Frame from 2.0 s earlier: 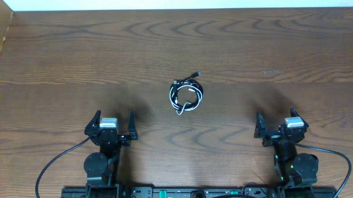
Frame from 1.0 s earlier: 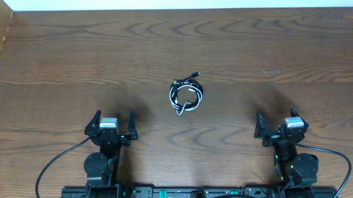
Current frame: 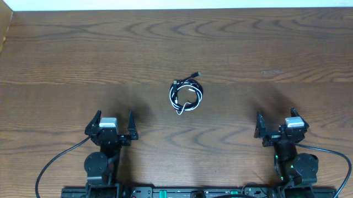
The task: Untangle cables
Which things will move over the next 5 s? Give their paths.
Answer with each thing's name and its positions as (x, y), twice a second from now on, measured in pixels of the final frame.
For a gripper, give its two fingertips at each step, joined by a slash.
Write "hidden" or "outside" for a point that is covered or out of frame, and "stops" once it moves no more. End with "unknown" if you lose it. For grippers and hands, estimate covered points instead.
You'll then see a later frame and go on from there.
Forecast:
black cable: (188, 91) (188, 91) (188, 91) (188, 91) (188, 91) (188, 91) (188, 91) (186, 93) (207, 59) (216, 43) (214, 36)
white cable: (186, 97) (186, 97) (186, 97) (186, 97) (186, 97) (186, 97) (186, 97) (184, 97) (199, 68) (210, 50) (209, 43)
robot's left gripper: (101, 111)/(131, 112) (110, 100)/(139, 105) (122, 76)/(149, 86) (143, 61)/(169, 73) (183, 75)/(200, 86) (193, 97)/(204, 104) (197, 98)/(202, 102) (196, 104)/(197, 104) (209, 61)/(210, 62) (216, 38)/(216, 38) (214, 32)/(214, 32)
robot's right gripper: (259, 112)/(289, 109) (253, 118)/(282, 112) (251, 104)/(280, 97) (242, 82)/(268, 75) (247, 77)/(268, 73) (261, 75)/(284, 75) (260, 77)/(283, 77) (259, 77)/(284, 78) (253, 65)/(274, 63) (237, 46)/(246, 43) (217, 50)/(223, 51)

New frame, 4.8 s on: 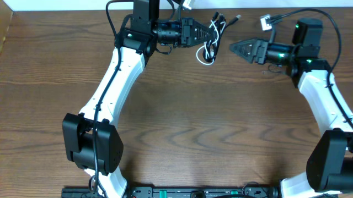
black cable: (216, 35) (212, 36) (216, 41) (220, 42) (223, 48) (224, 59) (212, 71) (168, 88) (198, 85) (205, 83) (202, 85)
white cable: (210, 43) (208, 43) (211, 44) (215, 45) (217, 50) (213, 59) (200, 70) (169, 85) (196, 71) (199, 68) (201, 71)
robot's left gripper: (215, 34)/(215, 34) (213, 33)/(214, 33) (215, 35)/(215, 35) (215, 38)/(215, 37) (202, 42)/(202, 42) (192, 61)/(193, 61) (168, 72)/(169, 72) (175, 70)/(176, 70) (206, 52)/(207, 52) stops
robot's right gripper: (229, 47)/(234, 47) (212, 42)/(223, 43) (213, 38)/(222, 39) (223, 42)/(223, 42) (237, 45)/(237, 45) (237, 47)/(237, 47) (253, 73)/(253, 73) (260, 77)/(262, 78) (232, 70)/(240, 72) (224, 72)/(230, 76) (212, 72)/(217, 78)

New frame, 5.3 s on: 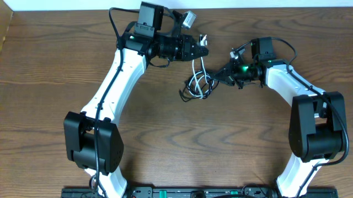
black cable: (199, 86) (206, 89) (232, 85) (243, 77) (244, 71) (242, 67) (240, 64) (237, 70) (232, 74) (232, 71) (237, 88)
white cable: (201, 74) (201, 90) (222, 88) (234, 80) (236, 73) (237, 69) (237, 64) (234, 70) (234, 73) (244, 71) (243, 76)
robot's left gripper: (207, 51)/(207, 51) (170, 65)/(183, 65) (196, 67)/(207, 69) (227, 70)/(237, 72) (231, 70)/(239, 71) (238, 73)/(246, 74) (234, 74)/(240, 73) (228, 67)/(233, 65) (214, 81)/(215, 81) (182, 51)/(183, 50) (195, 66)/(210, 71)
robot's right gripper: (212, 76)/(212, 76) (217, 81)/(217, 81) (245, 70)/(245, 70) (251, 66)/(251, 66) (241, 58)/(241, 58) (240, 58)/(240, 58) (240, 57)/(240, 57) (239, 58)/(239, 58) (247, 62)/(247, 62) (269, 76)/(269, 76) (256, 79)/(256, 79)

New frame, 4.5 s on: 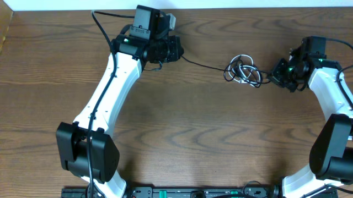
black cable: (232, 71) (237, 88) (241, 101) (239, 101) (233, 100) (232, 99) (231, 97) (222, 93) (214, 89) (206, 86) (208, 86)
white cable: (244, 71) (243, 76) (242, 80) (242, 80) (241, 79) (241, 78) (240, 77) (234, 76) (228, 74) (215, 71) (208, 69)
robot's left gripper: (182, 51)/(183, 50) (195, 66)/(210, 71) (220, 89)/(232, 94) (222, 91)/(230, 95) (195, 87)/(205, 89) (225, 80)/(236, 88) (227, 79)/(237, 89) (236, 70)/(246, 79) (240, 76)/(241, 76) (217, 66)/(217, 66) (217, 63)/(217, 63)
robot's right gripper: (269, 76)/(269, 76) (256, 79)/(256, 79) (256, 79)/(256, 79) (257, 79)/(257, 79) (261, 81)/(261, 81) (250, 75)/(250, 75) (243, 65)/(243, 65) (240, 64)/(240, 64) (249, 60)/(249, 60) (253, 49)/(259, 61) (223, 56)/(231, 61)

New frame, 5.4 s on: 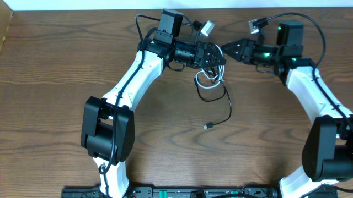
black cable: (214, 87) (214, 89) (213, 89) (222, 84) (215, 78) (198, 75) (206, 69) (207, 59) (213, 68) (210, 76) (209, 86)
white cable: (211, 70) (210, 72) (210, 76) (242, 89) (239, 86) (219, 79) (215, 76) (213, 72) (218, 77) (215, 83) (213, 90)
robot's left gripper: (225, 61)/(226, 61) (225, 61)/(226, 61) (225, 61)/(226, 61) (209, 59)/(209, 59) (182, 64)/(182, 64) (187, 65)/(188, 66) (208, 49)/(208, 49) (212, 33)/(212, 34) (224, 40)/(223, 40) (223, 42)/(223, 43) (221, 63)/(221, 62)
robot's right gripper: (222, 48)/(228, 50) (221, 50)/(225, 52) (219, 64)/(222, 65) (273, 86)/(273, 86) (281, 90)/(281, 90) (284, 62)/(304, 68) (238, 55)/(254, 54) (226, 43)/(239, 50) (220, 37)/(229, 45) (227, 60)/(231, 62) (240, 66)/(246, 69)

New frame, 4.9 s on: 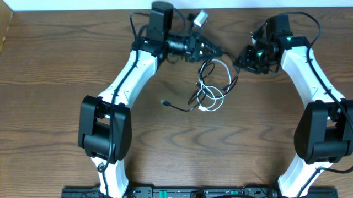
black cable: (208, 83) (211, 96) (210, 96) (207, 95) (200, 94) (193, 92) (194, 92) (195, 92) (196, 91) (195, 80) (195, 70)
white cable: (213, 88) (213, 96) (213, 96) (212, 95) (207, 94) (202, 93) (203, 93) (204, 93) (205, 93) (203, 83) (202, 74)
robot's left gripper: (222, 54)/(222, 53) (183, 79)/(197, 79) (191, 82)/(203, 84) (206, 93)/(218, 97) (192, 90)/(205, 94) (174, 80)/(188, 82) (178, 88)/(188, 88) (181, 90)/(186, 90) (184, 89)/(185, 89) (187, 62)/(188, 62) (184, 60)/(185, 60)
robot's right gripper: (235, 64)/(241, 67) (246, 67)/(254, 71) (247, 67)/(256, 72) (247, 68)/(256, 72) (247, 68)/(256, 72) (247, 68)/(257, 72) (247, 68)/(258, 72) (247, 68)/(258, 72) (248, 68)/(257, 72) (224, 55)/(230, 57) (205, 52)/(213, 55)

